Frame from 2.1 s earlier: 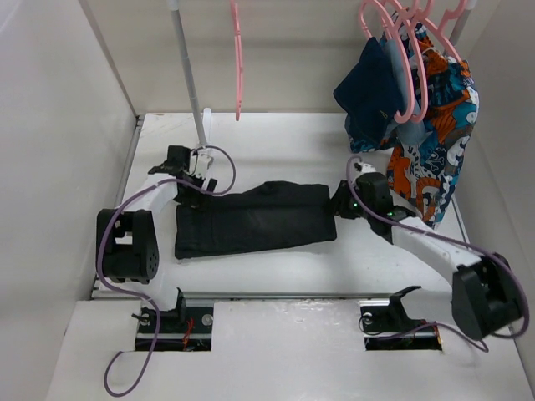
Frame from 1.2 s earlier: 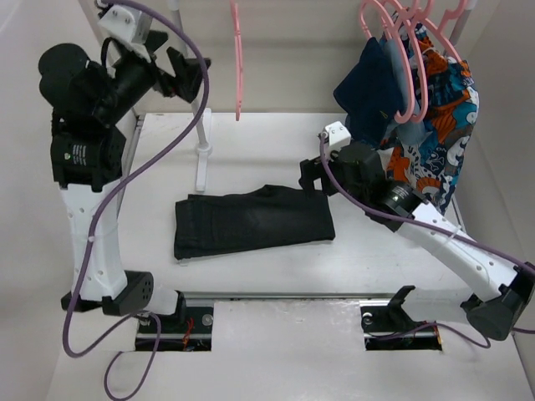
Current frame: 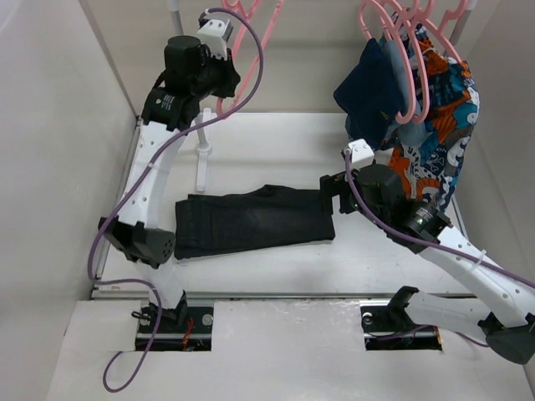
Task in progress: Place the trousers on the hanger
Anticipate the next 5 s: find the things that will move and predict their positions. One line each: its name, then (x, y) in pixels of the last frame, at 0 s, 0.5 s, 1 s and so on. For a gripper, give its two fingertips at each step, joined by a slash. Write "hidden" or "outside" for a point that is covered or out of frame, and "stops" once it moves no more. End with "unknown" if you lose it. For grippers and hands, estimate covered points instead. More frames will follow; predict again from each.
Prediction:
pink plastic hanger: (245, 46) (250, 102) (254, 158) (252, 175) (252, 181) (256, 175) (275, 183) (265, 194) (258, 209) (255, 215) (256, 213)
robot's left gripper: (238, 76)/(240, 77) (234, 153)/(236, 153) (241, 175)/(243, 175) (236, 195)/(238, 195) (238, 202)/(240, 202) (230, 202)/(254, 209) (226, 181)/(251, 192) (237, 194)/(238, 195) (224, 214)/(225, 214) (225, 214)/(227, 214) (223, 205)/(225, 205)
robot's right gripper: (317, 195)/(346, 184) (280, 180)/(305, 171) (252, 187)/(274, 191) (262, 176)/(282, 180) (230, 175)/(250, 180) (228, 174)/(231, 175) (258, 200)/(261, 200) (253, 213)/(255, 213) (281, 212)/(303, 206) (318, 233)/(340, 233) (334, 216)/(334, 216)

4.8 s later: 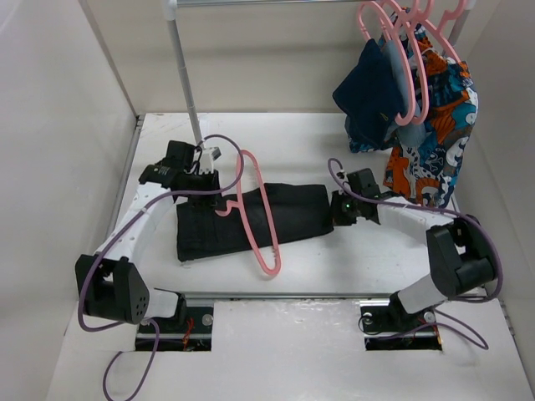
black trousers: (253, 221) (253, 219) (243, 227) (244, 226) (243, 223) (241, 223) (236, 226) (236, 227) (236, 227) (240, 224) (242, 222)
pink plastic hanger: (255, 212) (257, 213) (255, 216) (255, 212) (254, 209) (251, 209) (249, 210) (249, 210) (251, 207) (261, 194) (267, 185)
robot's left gripper: (224, 208)/(226, 208) (226, 208)/(228, 208) (223, 209)/(225, 209) (226, 204)/(228, 204) (225, 202)/(226, 202) (226, 200)/(228, 200) (232, 190)/(234, 190) (231, 188)/(233, 188) (232, 186)/(234, 186) (199, 165)/(220, 168) (232, 208)/(255, 210)
robot's right gripper: (325, 224)/(325, 224) (298, 194)/(299, 194) (249, 228)/(251, 226) (247, 234)/(255, 226) (265, 206)/(271, 198) (243, 213)/(243, 213) (250, 210)/(260, 202) (242, 227)/(255, 215) (236, 226)/(241, 224) (258, 214)/(260, 214) (261, 213)/(262, 213)

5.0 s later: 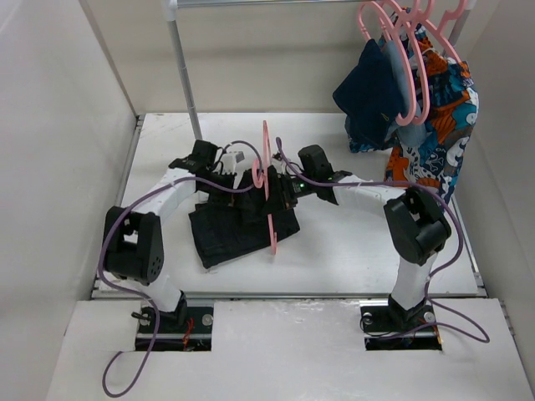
black trousers: (242, 222) (240, 220) (235, 213) (239, 210) (256, 212) (268, 199) (279, 190) (282, 197) (280, 195) (273, 191) (256, 189)
pink plastic hanger: (267, 185) (268, 187) (269, 190) (279, 188) (287, 186) (285, 164) (283, 147) (284, 149) (283, 148) (271, 145) (252, 141)
robot's left gripper: (232, 208)/(255, 210) (251, 208)/(252, 208) (237, 196)/(238, 197) (211, 203)/(213, 203) (203, 232)/(217, 238) (206, 145)/(231, 160) (278, 185)/(291, 203) (274, 190)/(291, 208) (279, 197)/(282, 200) (266, 191)/(269, 192) (260, 173)/(262, 172)
robot's right gripper: (261, 213)/(262, 213) (264, 213)/(266, 213) (283, 208)/(284, 208) (290, 206)/(291, 206) (298, 202)/(299, 203) (288, 180)/(289, 180) (276, 173)/(277, 173) (274, 174)/(276, 174) (272, 176)/(273, 177) (272, 169)/(291, 167) (260, 230)/(274, 204)

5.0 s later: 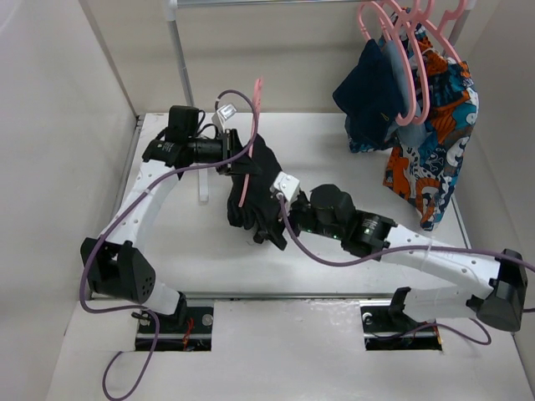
black trousers: (255, 189) (252, 185) (256, 183) (254, 174) (257, 173) (257, 141) (245, 112) (240, 101) (243, 104) (235, 104) (233, 102)
pink plastic hanger: (252, 140) (253, 136) (257, 142) (252, 133) (256, 127) (253, 96) (238, 68) (229, 55) (230, 56) (226, 60) (224, 60)
robot's left gripper: (260, 172)/(262, 171) (261, 166)/(263, 164) (266, 177)/(267, 176) (262, 163)/(264, 162) (260, 152)/(260, 150) (257, 127)/(256, 125) (244, 82)/(243, 80) (243, 77)/(243, 74) (238, 92)/(245, 83) (207, 108)/(232, 108) (148, 186)/(184, 184)
robot's right gripper: (259, 229)/(273, 202) (251, 206)/(259, 198) (263, 182)/(263, 182) (260, 169)/(261, 169) (268, 170)/(292, 155) (306, 162)/(335, 151) (312, 171)/(342, 161) (314, 173)/(343, 164) (315, 174)/(344, 164) (315, 175)/(347, 165) (338, 183)/(368, 176)

